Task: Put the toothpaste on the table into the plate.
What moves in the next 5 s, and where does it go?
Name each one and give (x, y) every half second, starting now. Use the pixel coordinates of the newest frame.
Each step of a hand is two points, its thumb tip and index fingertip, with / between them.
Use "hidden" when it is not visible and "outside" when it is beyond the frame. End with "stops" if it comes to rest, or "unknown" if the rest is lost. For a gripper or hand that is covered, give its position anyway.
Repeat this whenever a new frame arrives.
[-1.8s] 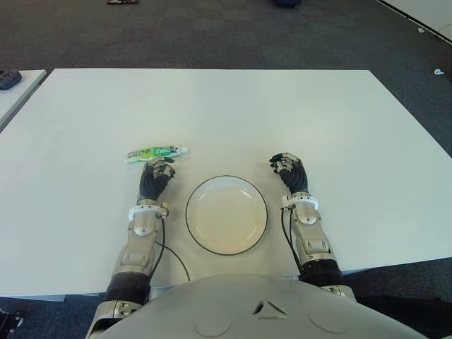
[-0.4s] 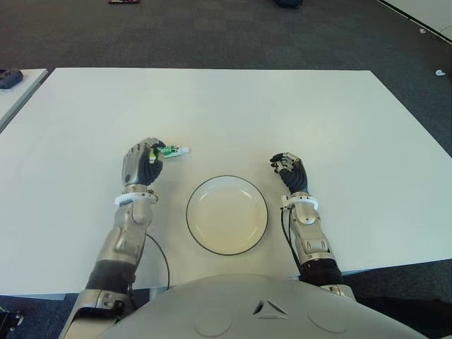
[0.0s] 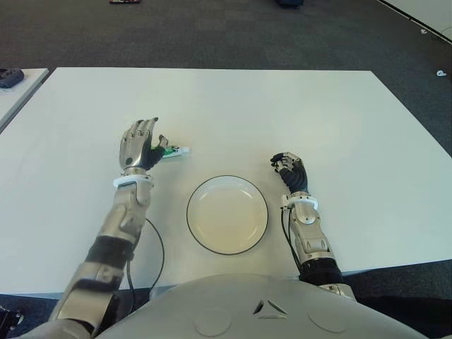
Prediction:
green toothpaste tube: (157, 153) (157, 153) (157, 153) (159, 153) (157, 159) (156, 161) (155, 163) (154, 166) stops
left robot hand: (161, 136)/(157, 119) (165, 133)/(158, 115) (171, 144)/(164, 129) (176, 150)/(172, 138) (173, 158)/(174, 144) (172, 162)/(174, 149) (165, 164)/(171, 143) (157, 165)/(167, 134) (150, 163)/(167, 128) (153, 168)/(163, 142) (151, 176)/(160, 155)

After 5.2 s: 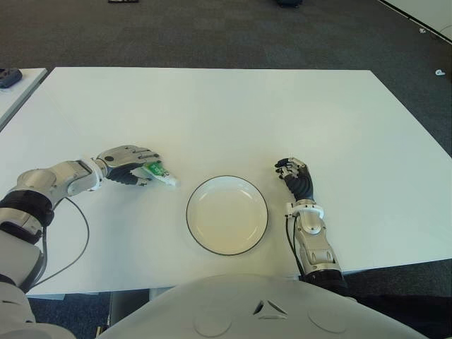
green toothpaste tube: (153, 167) (153, 167) (153, 167) (153, 167) (154, 162) (156, 158) (156, 159) (155, 158) (155, 155) (161, 148) (171, 142)
left robot hand: (150, 180)/(159, 160) (149, 180)/(160, 161) (149, 180)/(162, 161) (150, 174)/(162, 158) (150, 166)/(159, 154) (149, 161)/(156, 150) (149, 161)/(156, 151) (149, 161)/(156, 151) (150, 160)/(155, 149) (155, 155)/(157, 143) (167, 149)/(167, 136)

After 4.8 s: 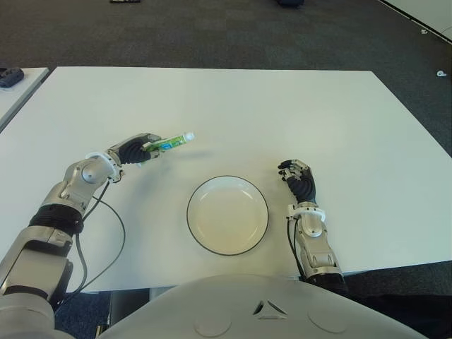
green toothpaste tube: (165, 145) (182, 138) (201, 141) (229, 168) (237, 205) (239, 215) stops
left robot hand: (160, 151)/(160, 139) (177, 146)/(178, 132) (196, 148)/(197, 133) (221, 174)/(227, 158) (222, 205)/(234, 193) (225, 210)/(235, 202) (228, 212)/(238, 205) (223, 211)/(242, 199) (220, 214)/(250, 194) (220, 222)/(253, 192) (226, 195)/(243, 150)

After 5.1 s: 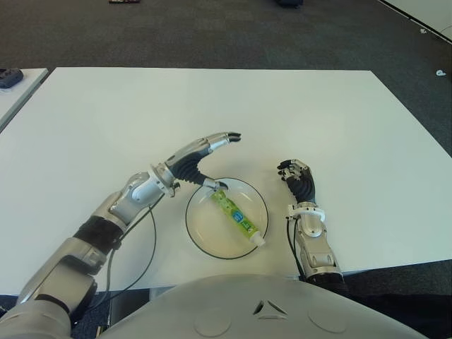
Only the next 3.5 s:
left robot hand: (227, 188)/(240, 139) (217, 156)/(208, 114) (205, 146)/(191, 119) (189, 139)/(181, 125) (172, 140)/(174, 129) (168, 145)/(171, 134) (166, 147)/(170, 138) (167, 151)/(171, 143)

